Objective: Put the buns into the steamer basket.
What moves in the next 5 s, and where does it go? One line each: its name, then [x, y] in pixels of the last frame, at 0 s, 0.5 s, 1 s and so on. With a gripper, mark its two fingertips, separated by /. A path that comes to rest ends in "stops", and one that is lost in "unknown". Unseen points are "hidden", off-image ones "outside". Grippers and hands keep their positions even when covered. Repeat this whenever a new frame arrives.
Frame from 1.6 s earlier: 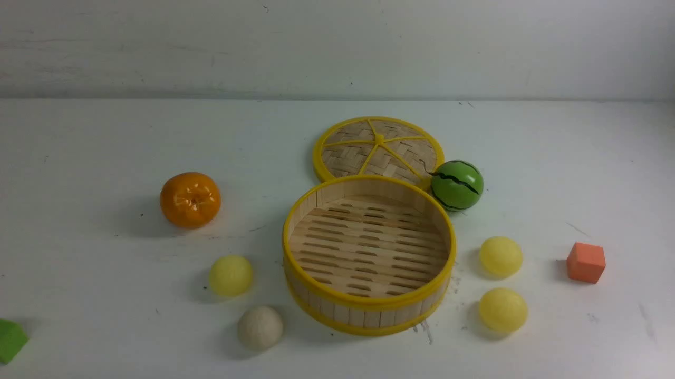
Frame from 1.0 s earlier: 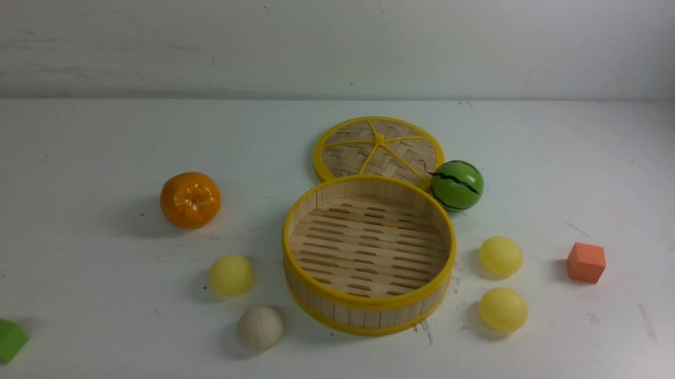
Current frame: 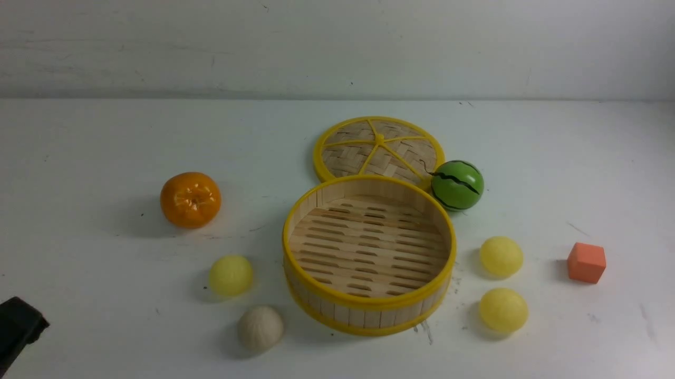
yellow bun: [231, 276] [231, 276] [231, 276] [231, 276] [231, 276] [237, 276] [272, 259] [306, 242] [323, 234] stops
robot's left gripper: [5, 314]/[6, 308] [161, 289]/[162, 289] [233, 265]/[233, 265] [245, 251]/[246, 251] [240, 252]/[260, 256] [248, 265]/[248, 265] [324, 186]/[324, 186] [335, 216]/[351, 222] [291, 168]/[307, 171] [266, 305]/[275, 308] [273, 305]/[292, 312]

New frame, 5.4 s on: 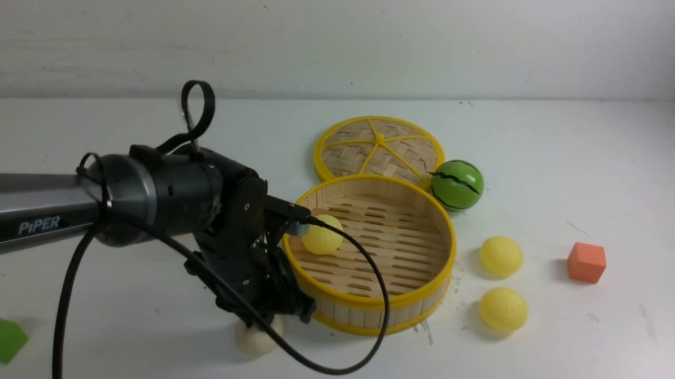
white bun: [258, 333] [321, 287] [358, 268] stops
robot's left gripper: [276, 316]/[286, 319] [342, 232]/[343, 232] [377, 254]/[384, 257] [353, 188]/[382, 196] [281, 225]/[281, 225] [170, 377]/[170, 377] [141, 366]/[141, 366] [146, 366]/[146, 366] [146, 365]/[146, 365] [145, 362]/[145, 362] [143, 358]/[144, 359]
robot's right gripper: outside outside outside outside outside outside outside [586, 318]/[609, 319] [487, 293]/[507, 291] [494, 286]/[514, 285] [496, 294]/[517, 292]

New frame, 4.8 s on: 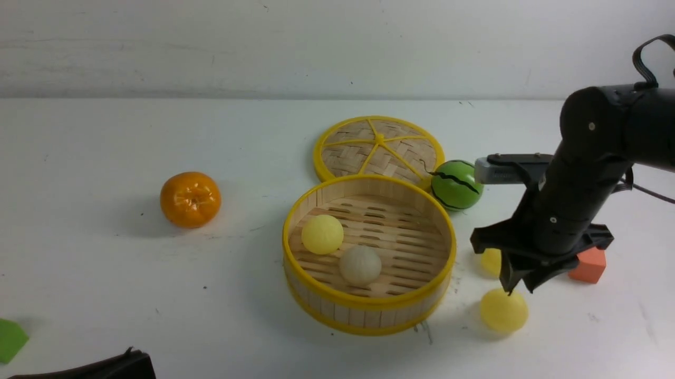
yellow bun: [503, 311] [503, 313] [462, 262] [421, 251] [405, 257] stops
yellow bun: [501, 257] [501, 257] [501, 257] [501, 257] [501, 257] [501, 257] [501, 257] [501, 257] [420, 219] [382, 217] [380, 222]
robot's right gripper: [500, 287]/[521, 285] [493, 298]/[512, 297] [508, 290]/[509, 290] [408, 239]/[410, 239] [386, 232]/[422, 229] [506, 240]/[537, 239] [490, 244]/[515, 245] [497, 252]/[501, 252] [436, 191]/[438, 191] [365, 215]/[387, 213] [446, 224]/[471, 221]

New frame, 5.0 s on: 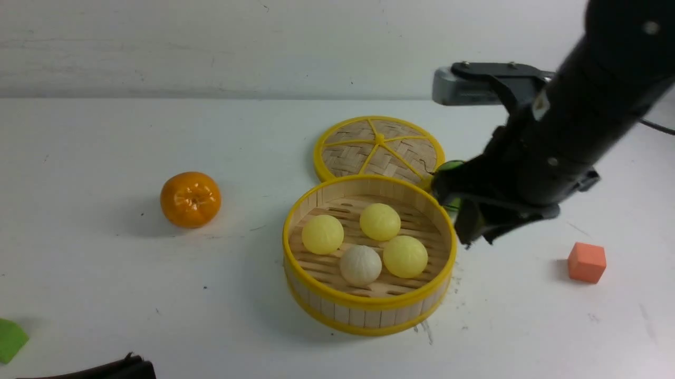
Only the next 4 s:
robot's left gripper: [143, 365]/[149, 369] [143, 366]/[150, 370] [146, 368]/[153, 373] [146, 370]/[154, 375] [144, 366]/[154, 373] [36, 334]/[37, 334] outside stops
robot's right gripper: [446, 224]/[471, 221] outside outside outside stops

